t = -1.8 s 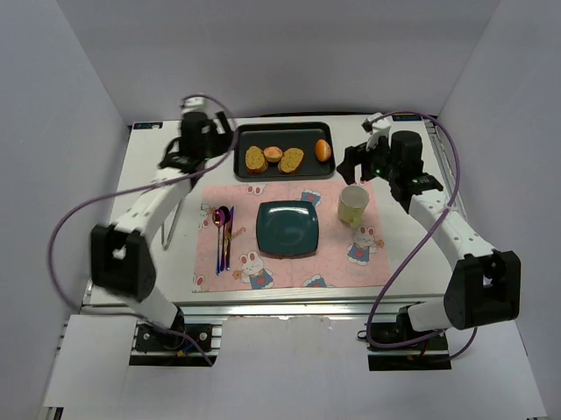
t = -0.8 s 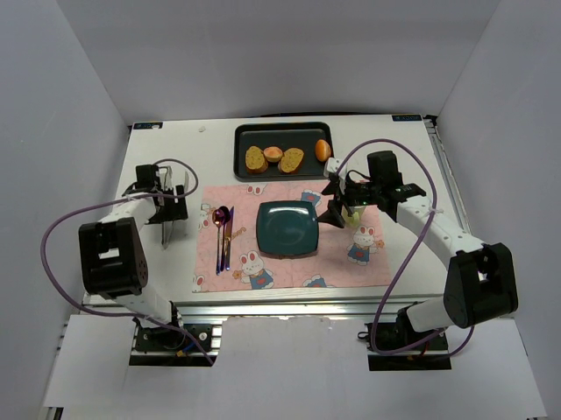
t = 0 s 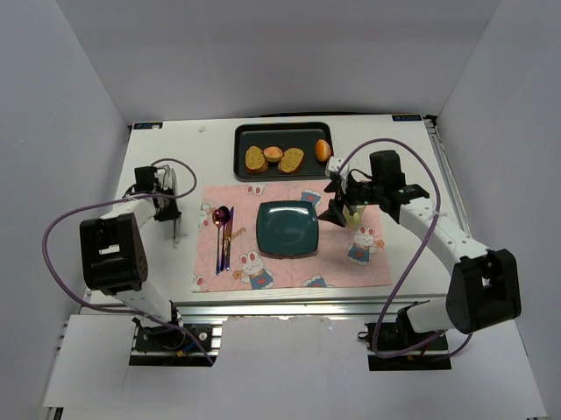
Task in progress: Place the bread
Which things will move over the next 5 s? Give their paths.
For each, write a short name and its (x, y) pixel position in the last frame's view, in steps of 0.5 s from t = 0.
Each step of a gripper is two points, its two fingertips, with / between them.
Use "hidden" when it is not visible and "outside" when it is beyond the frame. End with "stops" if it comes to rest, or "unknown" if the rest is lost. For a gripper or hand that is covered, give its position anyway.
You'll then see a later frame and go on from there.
metal tongs: (174, 204) (221, 167) (249, 164) (254, 172) (255, 172) (258, 170) (258, 168) (256, 164) (256, 180) (259, 177) (260, 176)
robot's left gripper: (176, 216)/(179, 215) (233, 166)/(235, 165) (252, 175)/(257, 170) (253, 184)/(257, 177) (256, 180)/(259, 171) (258, 179)/(261, 169) (260, 178)/(262, 169) (261, 172)/(262, 168) (255, 179)/(256, 176) (259, 187)/(262, 179) (260, 185)/(264, 177)

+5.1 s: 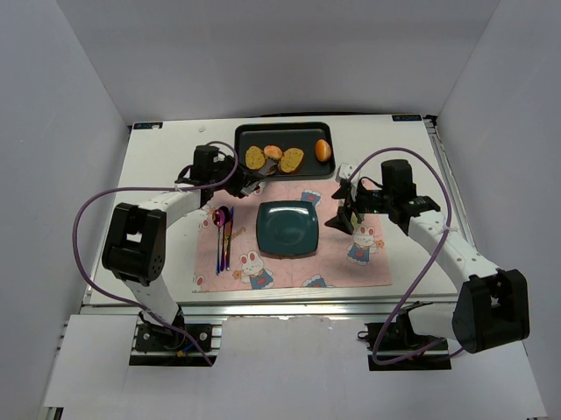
metal tongs: (260, 177) (264, 169) (263, 170) (263, 171) (264, 170) (264, 169) (265, 165) (262, 153) (251, 206) (250, 247) (248, 250)
round bread bun: (273, 153) (273, 151) (273, 151) (274, 150) (274, 149) (274, 148) (274, 145) (276, 125) (279, 173) (280, 223) (279, 222)
robot's left gripper: (260, 186)/(264, 177) (261, 178)/(265, 169) (261, 181)/(265, 172) (261, 180)/(265, 171) (261, 180)/(265, 171) (263, 177)/(265, 171) (264, 170)/(265, 167) (263, 160)/(264, 157) (247, 235)/(250, 232) (247, 257)/(252, 253) (243, 260)/(250, 255)

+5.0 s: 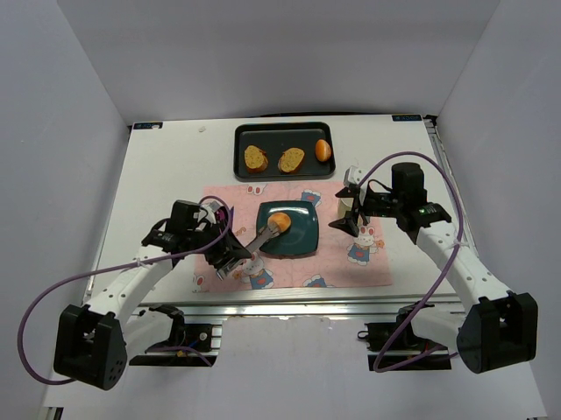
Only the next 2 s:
metal tongs: (248, 250) (247, 243) (236, 237) (185, 212) (169, 211)
robot's left gripper: (244, 261)/(251, 256) (243, 252)/(249, 248) (236, 245)/(237, 244) (178, 217)/(181, 217) (162, 215)/(174, 213)
robot's right gripper: (328, 223)/(335, 195) (328, 224)/(335, 196) (328, 224)/(334, 196) (326, 226)/(331, 198) (325, 210)/(337, 187)

